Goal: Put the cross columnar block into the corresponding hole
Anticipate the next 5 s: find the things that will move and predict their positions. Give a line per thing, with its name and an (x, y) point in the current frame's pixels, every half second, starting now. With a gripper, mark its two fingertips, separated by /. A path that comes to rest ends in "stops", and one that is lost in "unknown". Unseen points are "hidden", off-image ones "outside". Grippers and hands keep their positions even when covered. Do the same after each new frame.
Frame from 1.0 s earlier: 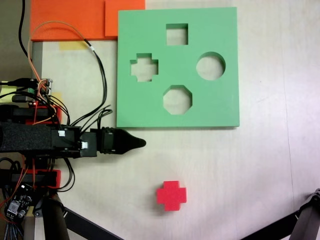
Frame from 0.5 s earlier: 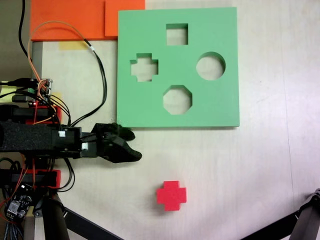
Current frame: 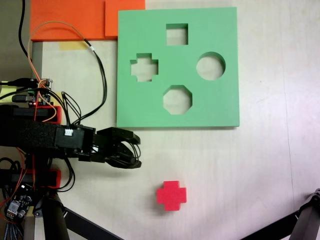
red cross-shaped block: (171, 196) (171, 196) (171, 196) (171, 196) (173, 195) (166, 188) (159, 146) (144, 71) (142, 58) stops
gripper: (140, 164)/(140, 150) (161, 187)/(158, 155) (168, 197)/(163, 165) (168, 214)/(165, 182) (174, 216)/(171, 185) (164, 207)/(163, 180) (155, 163)/(154, 135) (143, 90)/(138, 64) (142, 76)/(137, 51) (139, 76)/(136, 50) (136, 77)/(132, 51)

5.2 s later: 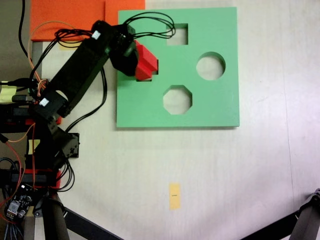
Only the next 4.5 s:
red cross-shaped block: (139, 59) (140, 60) (140, 61) (141, 61) (143, 64) stops
gripper: (135, 77)/(132, 52) (137, 80)/(135, 55) (143, 81)/(141, 55) (139, 79)/(137, 54) (147, 86)/(145, 62) (154, 77)/(144, 46) (186, 119)/(158, 111) (178, 140)/(157, 140) (148, 143)/(132, 145) (144, 145)/(132, 147)

